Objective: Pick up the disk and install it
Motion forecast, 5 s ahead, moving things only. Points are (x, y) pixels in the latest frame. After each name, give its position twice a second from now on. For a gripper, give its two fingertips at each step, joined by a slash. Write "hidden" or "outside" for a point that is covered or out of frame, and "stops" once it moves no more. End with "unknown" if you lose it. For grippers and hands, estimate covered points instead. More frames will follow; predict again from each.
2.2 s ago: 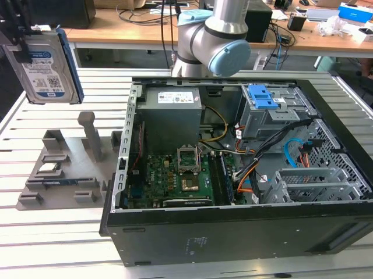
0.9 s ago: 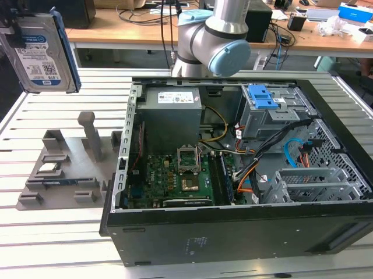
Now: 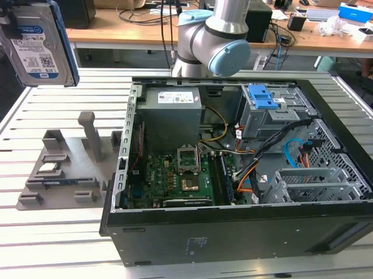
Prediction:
hard disk in blue caddy: (37, 43) (35, 39) (33, 33) (30, 26) (28, 20) (28, 16) (34, 16) (41, 15) (47, 15) (55, 15) (67, 15)
gripper: (14, 32)/(6, 38) (12, 27)/(4, 33) (9, 20)/(1, 26) (6, 13)/outside (3, 6)/outside (1, 1)/outside (1, 1)/outside (7, 1)/outside (18, 2)/(11, 7) (31, 2)/(24, 7) (43, 2)/(37, 8)

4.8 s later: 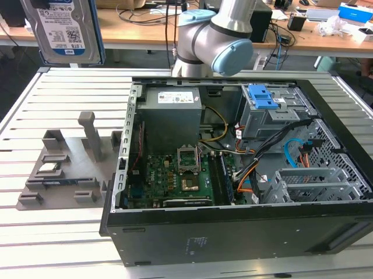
hard disk in blue caddy: (62, 15) (74, 15) (86, 15) (99, 15) (110, 15) (123, 16) (136, 16) (147, 16) (157, 16) (167, 16) (178, 16)
gripper: (37, 2)/(31, 7) (49, 2)/(43, 8) (66, 3)/(61, 8) (80, 3)/(76, 9) (91, 4)/(87, 9) (102, 4)/(99, 9) (117, 5)/(114, 10) (128, 5)/(126, 10) (139, 5)/(138, 11) (150, 6)/(149, 11) (159, 6)/(159, 11)

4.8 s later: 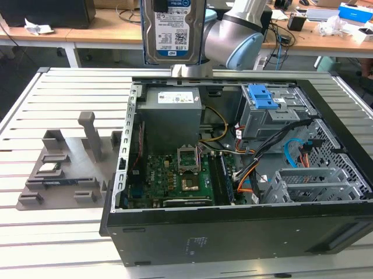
hard disk in blue caddy: (173, 16) (185, 16) (196, 17) (208, 17) (220, 17) (229, 17) (233, 17) (235, 18) (237, 21) (238, 23) (239, 24)
gripper: (155, 6)/(155, 11) (170, 6)/(170, 12) (181, 7)/(181, 12) (189, 7)/(191, 12) (202, 8)/(204, 13) (213, 8)/(216, 13) (216, 8)/(219, 13) (217, 9)/(219, 14) (218, 11)/(221, 17) (219, 13)/(222, 18) (219, 14)/(222, 20)

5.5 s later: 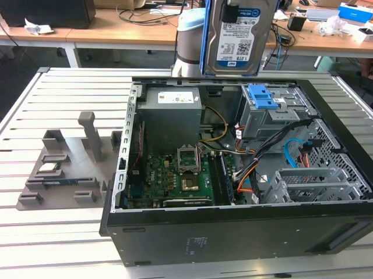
hard disk in blue caddy: (240, 26) (241, 28) (242, 30) (243, 31) (243, 32) (244, 34) (245, 35) (246, 38) (248, 41) (249, 44) (250, 46)
gripper: (220, 16)/(223, 22) (221, 17)/(224, 23) (221, 19)/(225, 25) (222, 20)/(225, 26) (222, 21)/(226, 28) (223, 23)/(226, 29) (223, 24)/(227, 31) (225, 27)/(228, 34) (225, 29)/(229, 36) (227, 31)/(230, 39) (228, 34)/(231, 42)

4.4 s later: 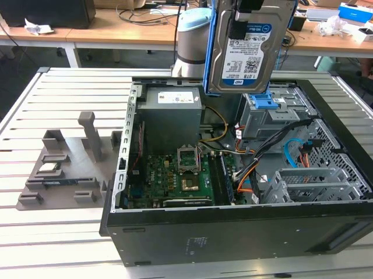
hard disk in blue caddy: (249, 43) (250, 46) (251, 48) (252, 50) (254, 52) (255, 54) (256, 56) (258, 59) (259, 62) (260, 63) (261, 66)
gripper: (226, 31)/(230, 38) (227, 33)/(231, 41) (228, 35)/(232, 43) (229, 37)/(233, 45) (230, 39)/(234, 47) (231, 41)/(235, 50) (232, 43)/(236, 52) (233, 46)/(237, 55) (234, 48)/(238, 58) (234, 50)/(239, 60) (235, 53)/(240, 63)

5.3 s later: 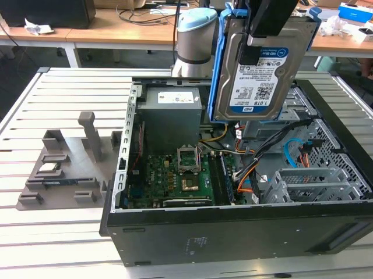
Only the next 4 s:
hard disk in blue caddy: (262, 67) (264, 70) (266, 75) (268, 79) (271, 84) (273, 88) (276, 92) (285, 93) (295, 93)
gripper: (236, 54)/(241, 64) (237, 56)/(242, 66) (239, 61)/(244, 72) (241, 66)/(247, 77) (242, 69)/(248, 81) (243, 71)/(249, 84) (245, 77)/(252, 89) (253, 77)/(260, 90) (264, 78)/(272, 91)

